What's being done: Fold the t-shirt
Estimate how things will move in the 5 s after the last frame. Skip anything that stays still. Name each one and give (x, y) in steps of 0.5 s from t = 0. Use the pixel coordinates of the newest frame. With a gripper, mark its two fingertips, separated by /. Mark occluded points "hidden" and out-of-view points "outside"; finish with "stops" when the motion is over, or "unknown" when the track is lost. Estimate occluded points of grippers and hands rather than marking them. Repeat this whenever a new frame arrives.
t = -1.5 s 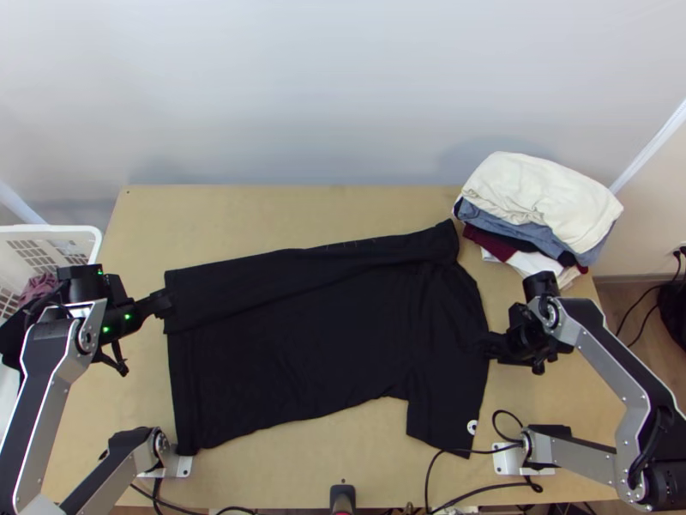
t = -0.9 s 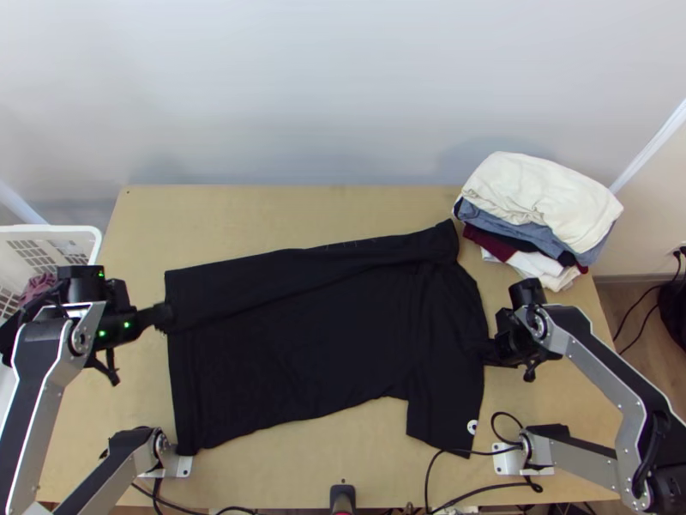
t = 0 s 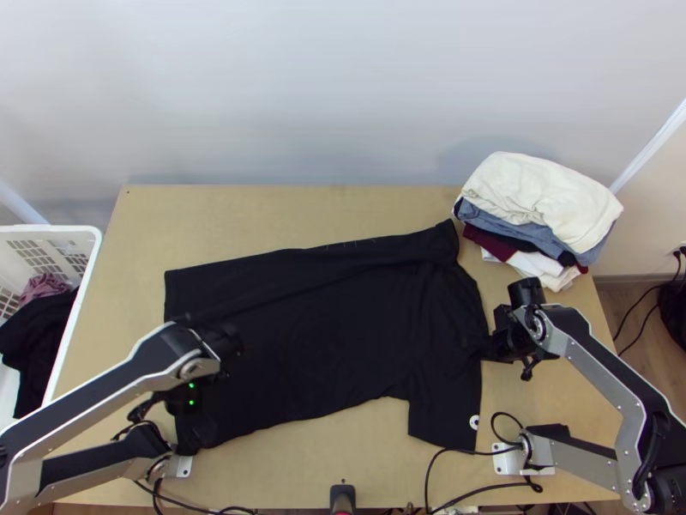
black t-shirt: (332, 333) (332, 333) (332, 333) (333, 332) (333, 331) (334, 330) (335, 325) (335, 317) (330, 307) (326, 294) (321, 286)
robot's left gripper: (187, 419)/(187, 419) (192, 427)/(192, 427) (201, 437)/(201, 437) (199, 442)/(199, 442) (198, 445)/(198, 445) (194, 436)/(194, 436) (170, 394)/(202, 426) (166, 378)/(202, 404) (189, 349)/(189, 349) (184, 319)/(184, 319) (163, 292)/(189, 295)
robot's right gripper: (477, 354)/(477, 354) (477, 346)/(477, 346) (477, 346)/(477, 346) (480, 345)/(480, 345) (482, 345)/(482, 345) (488, 337)/(488, 337) (496, 328)/(496, 328) (487, 302)/(487, 302) (475, 279)/(475, 279) (469, 235)/(469, 235) (453, 214)/(453, 214)

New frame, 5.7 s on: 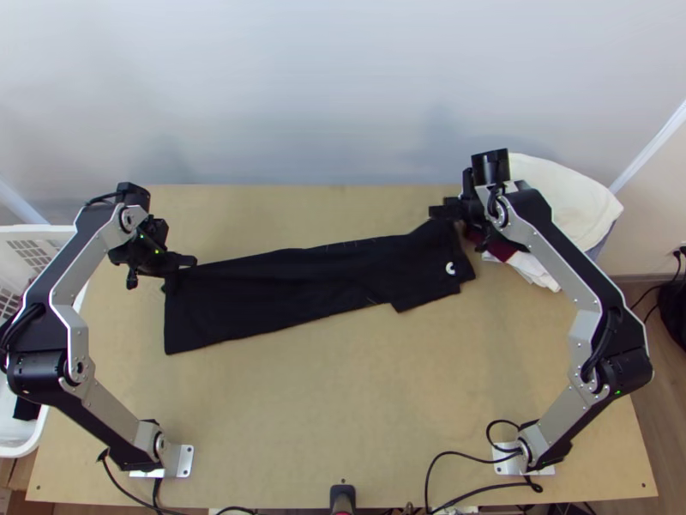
black t-shirt: (318, 284) (318, 284) (318, 284) (318, 284) (322, 284) (306, 286) (277, 291) (258, 294) (279, 289) (300, 283) (313, 280)
robot's left gripper: (176, 274)/(176, 274) (178, 261)/(178, 261) (162, 293)/(162, 293) (166, 303)/(166, 303) (200, 300)/(200, 300) (207, 306)/(207, 306) (131, 327)/(131, 327) (156, 292)/(156, 292) (242, 263)/(242, 263) (299, 254)/(299, 254) (328, 249)/(328, 249)
robot's right gripper: (455, 204)/(455, 204) (465, 162)/(465, 162) (469, 166)/(469, 166) (469, 159)/(469, 159) (469, 158)/(469, 158) (469, 159)/(469, 159) (468, 168)/(468, 168) (466, 175)/(466, 175) (471, 185)/(471, 185) (476, 201)/(476, 201) (477, 212)/(477, 212)

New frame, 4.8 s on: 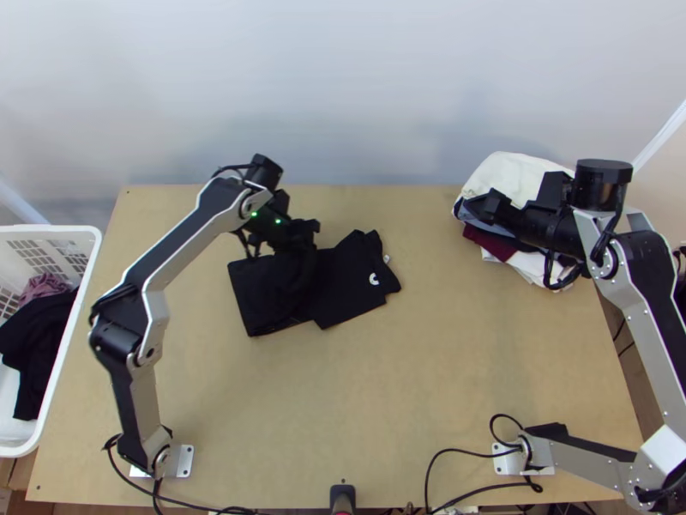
black t-shirt: (312, 280) (316, 280) (319, 280) (319, 280) (319, 281) (321, 281) (324, 279) (328, 278) (329, 278) (329, 278) (322, 281)
robot's left gripper: (314, 250)/(314, 250) (348, 249)/(348, 249) (366, 227)/(366, 227) (278, 155)/(278, 155) (230, 155)/(230, 155) (225, 153)/(225, 153) (229, 154)/(229, 154) (217, 152)/(217, 152) (211, 154)/(211, 154) (209, 156)/(209, 156) (206, 156)/(206, 156)
robot's right gripper: (479, 206)/(479, 206) (478, 216)/(478, 216) (449, 246)/(449, 246) (375, 246)/(375, 246) (351, 263)/(351, 263) (394, 261)/(394, 261) (412, 252)/(412, 252) (391, 227)/(391, 227) (393, 245)/(393, 245) (388, 251)/(388, 251) (361, 267)/(361, 267)

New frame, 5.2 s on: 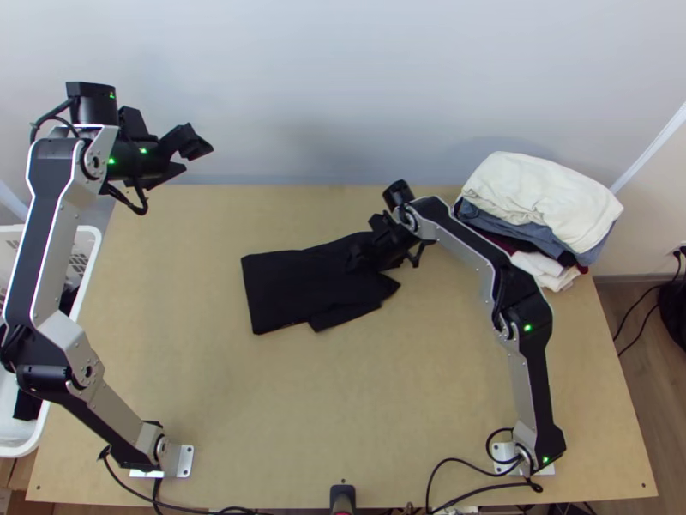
black t-shirt: (318, 282) (319, 281) (318, 282) (316, 281) (340, 259) (421, 179) (488, 133) (524, 115) (522, 138) (537, 159) (549, 178)
robot's right gripper: (353, 270)/(353, 270) (377, 258)/(377, 258) (371, 260)/(371, 260) (344, 273)/(344, 273) (361, 240)/(361, 240) (419, 149)/(419, 149) (521, 70)/(521, 70) (548, 76)/(548, 76) (542, 115)/(542, 115) (571, 144)/(571, 144) (606, 171)/(606, 171)

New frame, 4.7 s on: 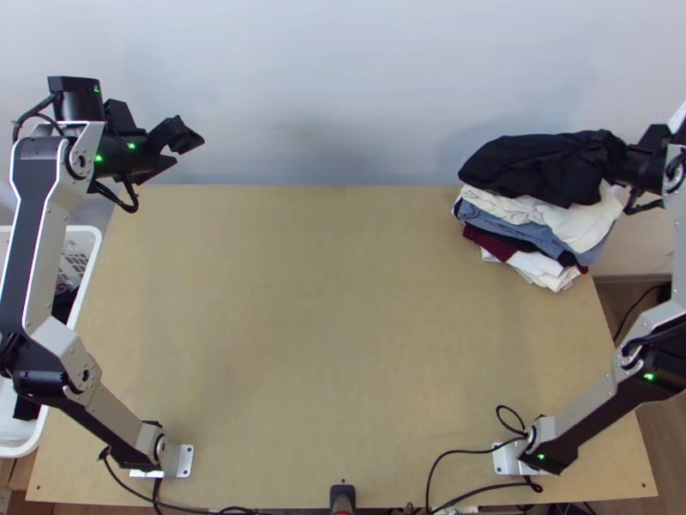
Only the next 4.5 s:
black t-shirt: (542, 165) (553, 185) (555, 190) (552, 195) stops
robot's left gripper: (194, 148)/(194, 148) (196, 148)/(196, 148) (193, 144)/(193, 144) (124, 120)/(124, 120) (100, 112)/(100, 112) (26, 105)/(26, 105) outside outside (69, 301)/(69, 301) (97, 318)/(97, 318)
robot's right gripper: (583, 150)/(583, 150) (631, 187)/(631, 187) (645, 139)/(645, 139) (581, 191)/(581, 191) (580, 145)/(580, 145) (533, 161)/(533, 161) (683, 51)/(683, 51) outside (580, 268)/(580, 268) (531, 305)/(531, 305)

